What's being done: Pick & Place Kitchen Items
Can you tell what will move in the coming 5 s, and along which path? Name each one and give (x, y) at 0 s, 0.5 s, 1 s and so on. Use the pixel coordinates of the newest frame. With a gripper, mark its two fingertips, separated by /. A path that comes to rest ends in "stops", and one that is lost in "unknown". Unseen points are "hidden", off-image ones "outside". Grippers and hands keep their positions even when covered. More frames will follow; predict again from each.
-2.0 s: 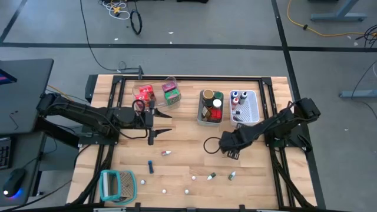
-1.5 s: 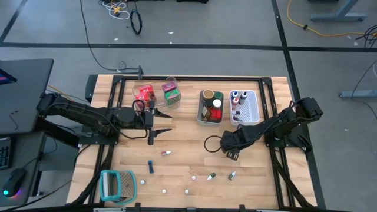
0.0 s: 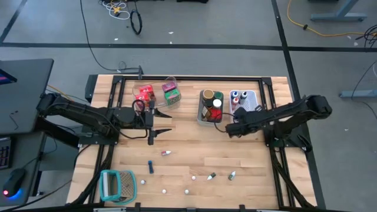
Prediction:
robot's left gripper: (172, 117)/(172, 129) (172, 117)/(172, 129) (172, 121)/(171, 133) (168, 132)/(168, 142) (163, 146)/(164, 155) (165, 148)/(165, 155) (167, 148)/(166, 154) (168, 146)/(166, 151) (169, 143)/(167, 148) (168, 147)/(170, 150) (165, 153)/(167, 156)
robot's right gripper: (247, 118)/(249, 116) (242, 116)/(248, 112) (229, 110)/(234, 105) (203, 115)/(207, 109) (197, 119)/(200, 112) stops

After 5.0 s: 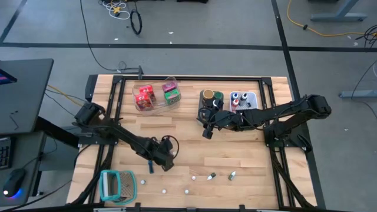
red dropper bottle with white tip: hidden (176, 154) hidden (176, 154) hidden hidden hidden hidden hidden (190, 156) (199, 159)
robot's left gripper: (165, 153)/(167, 156) (166, 153)/(167, 156) (169, 150)/(169, 155) (172, 148)/(171, 157) (178, 150)/(175, 159) (177, 147)/(176, 155) (178, 150)/(178, 153) (181, 139)/(181, 141) (181, 134)/(180, 139) (185, 130)/(183, 138) (181, 129)/(180, 135)
robot's right gripper: (197, 118)/(200, 111) (196, 118)/(199, 110) (196, 118)/(199, 110) (196, 118)/(199, 110) (196, 120)/(198, 112) (196, 120)/(198, 112) (196, 120)/(198, 112) (195, 125)/(197, 118) (194, 127)/(195, 120) (194, 127)/(195, 120) (203, 158)/(202, 150)

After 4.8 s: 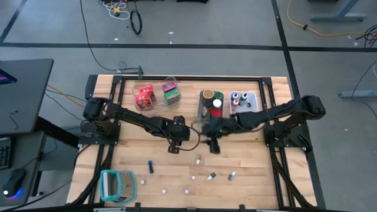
red dropper bottle with white tip: (199, 159) hidden hidden hidden hidden hidden (217, 163) (217, 163) (217, 163) (217, 163) hidden
dark green dropper bottle: (211, 176) (211, 176) (211, 176) (210, 175) (213, 165) (225, 140) (237, 116) hidden hidden (240, 117) (240, 117)
robot's left gripper: (184, 133)/(183, 140) (182, 123)/(182, 130) (183, 121)/(183, 128) (183, 121)/(183, 128) (183, 121)/(183, 128) (183, 121)/(183, 128) (183, 121)/(183, 128) (184, 124)/(183, 131) stops
robot's right gripper: (200, 142)/(200, 135) (207, 173)/(205, 166) (211, 180)/(209, 173) (211, 177)/(210, 173) (209, 162)/(208, 158) (236, 114)/(239, 111) (240, 112)/(244, 109) (227, 114)/(232, 109) (222, 130)/(224, 124) (215, 152)/(213, 145) (218, 167)/(215, 161)

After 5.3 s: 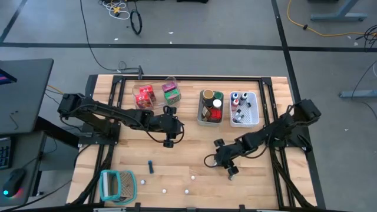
red dropper bottle with white tip: hidden hidden hidden (231, 122) (240, 120) (237, 122) hidden hidden (236, 122) stops
robot's right gripper: (218, 166)/(215, 160) (216, 165)/(215, 161) (211, 157)/(210, 153) (231, 120)/(233, 117) (247, 115)/(250, 113) (243, 118)/(246, 115) (235, 114)/(239, 109) (221, 144)/(220, 140) (219, 167)/(217, 164) (230, 185)/(228, 183) (226, 182)/(224, 179)

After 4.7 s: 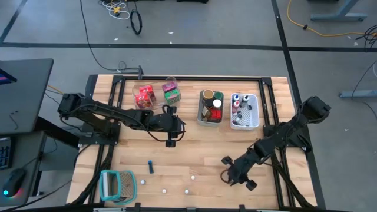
teal dropper bottle: hidden hidden hidden hidden hidden hidden (240, 120) (243, 118) (248, 115) (249, 115) hidden
robot's right gripper: (231, 186)/(228, 183) (223, 179)/(221, 176) (228, 180)/(225, 174) (235, 179)/(231, 173) (232, 176)/(230, 172) (225, 164)/(224, 161) (231, 126)/(232, 122) (239, 115)/(242, 113) (244, 113)/(247, 112) (244, 113)/(247, 111) (243, 110)/(249, 107)

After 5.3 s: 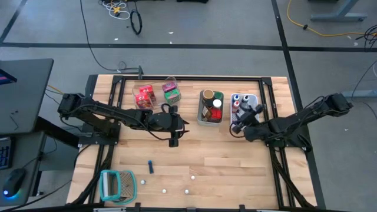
small white cap: (193, 177) (193, 177) (193, 177) (193, 177) (193, 177) (193, 178) (193, 177) (202, 160) (214, 140) hidden hidden
robot's left gripper: (189, 124)/(189, 131) (187, 134)/(187, 142) (172, 141)/(172, 148) (166, 141)/(166, 148) (167, 140)/(167, 147) (168, 140)/(168, 146) (168, 140)/(168, 146) (168, 138)/(168, 145) (169, 138)/(169, 145) (169, 137)/(170, 144) (173, 139)/(174, 146)
robot's right gripper: (234, 111)/(240, 107) (220, 121)/(222, 114) (216, 135)/(216, 127) (201, 158)/(199, 150) (195, 179)/(190, 172) (193, 183)/(189, 176) (193, 183)/(192, 181) (199, 167)/(197, 165) (223, 123)/(224, 120) (243, 112)/(246, 110) (242, 112)/(245, 110)

